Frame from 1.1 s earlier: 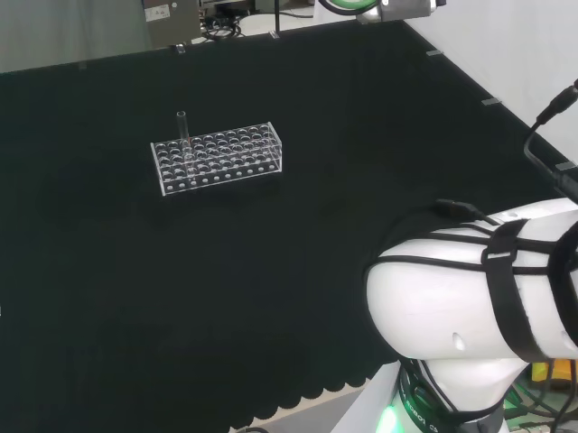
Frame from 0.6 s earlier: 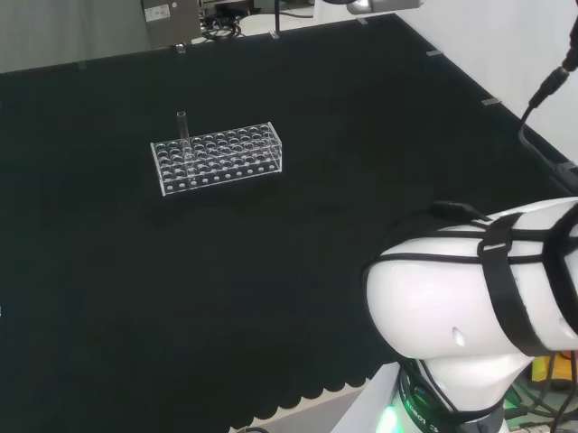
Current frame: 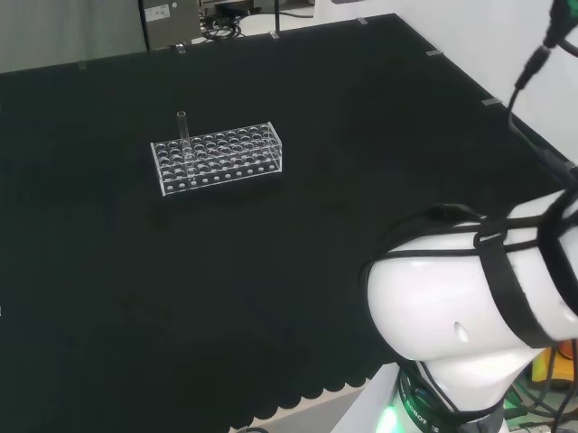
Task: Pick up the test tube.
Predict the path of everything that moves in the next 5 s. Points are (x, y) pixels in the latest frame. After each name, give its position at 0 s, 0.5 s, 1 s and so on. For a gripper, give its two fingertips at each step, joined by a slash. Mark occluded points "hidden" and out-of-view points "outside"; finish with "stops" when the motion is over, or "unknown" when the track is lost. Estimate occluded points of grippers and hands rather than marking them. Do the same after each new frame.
robot gripper: outside outside (183, 30)/(190, 7) (182, 52)/(186, 26) (179, 89)/(181, 59) (184, 114)/(182, 82) (186, 123)/(182, 91) (185, 129)/(182, 101) (185, 136)/(182, 113) (184, 143)/(182, 125) (174, 143)/(174, 129)

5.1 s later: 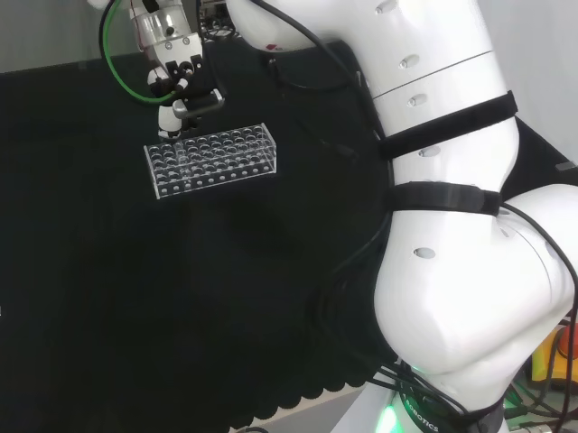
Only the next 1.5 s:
clear test tube: (179, 147) (177, 147) (172, 133) (176, 114)
robot gripper: (172, 143)/(172, 129) (172, 143)/(173, 129) (168, 132)/(171, 118) (172, 111)/(175, 98)

